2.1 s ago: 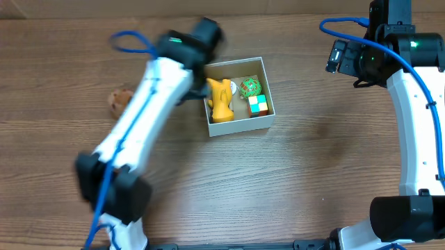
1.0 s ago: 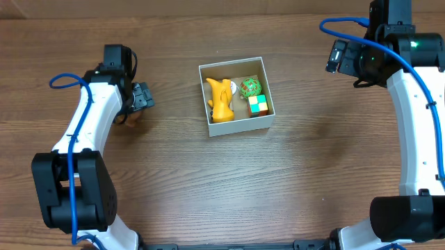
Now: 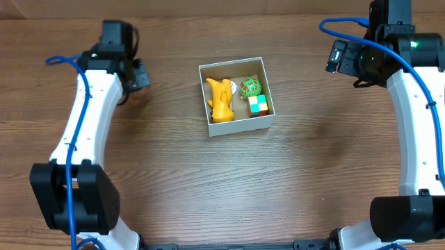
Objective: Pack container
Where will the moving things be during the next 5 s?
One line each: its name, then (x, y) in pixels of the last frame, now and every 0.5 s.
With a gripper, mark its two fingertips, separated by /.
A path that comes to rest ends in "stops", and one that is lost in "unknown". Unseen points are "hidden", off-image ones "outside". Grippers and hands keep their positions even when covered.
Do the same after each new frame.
brown plush animal: (128, 85) (245, 68) (241, 102) hidden (245, 106) stops
robot's left gripper: (133, 82)/(133, 82) (235, 73)/(235, 73) (236, 95)/(236, 95) (215, 94)/(248, 103) (209, 82)/(244, 91) (107, 72)/(142, 55) (72, 82)/(104, 59) stops

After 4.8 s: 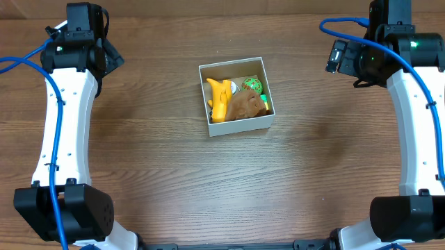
robot's right gripper: (332, 64)/(371, 74) (332, 64)/(371, 74) (332, 64)/(371, 74) (332, 64)/(371, 74) (332, 64)/(371, 74) (332, 64)/(371, 74) (332, 64)/(371, 74) (332, 64)/(371, 74) (342, 23)/(383, 33) (370, 124)/(428, 116) (325, 140)/(365, 136)

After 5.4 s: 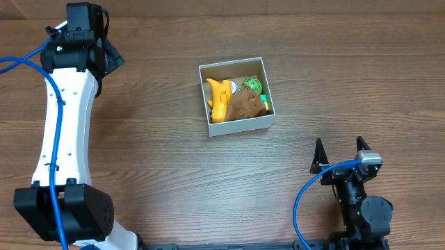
robot's left gripper: (72, 82)/(105, 59) (72, 82)/(105, 59) (72, 82)/(105, 59) (55, 79)/(93, 51) (36, 179)/(69, 152) (93, 150)/(123, 134) (105, 152)/(141, 145) (110, 150)/(149, 150) stops

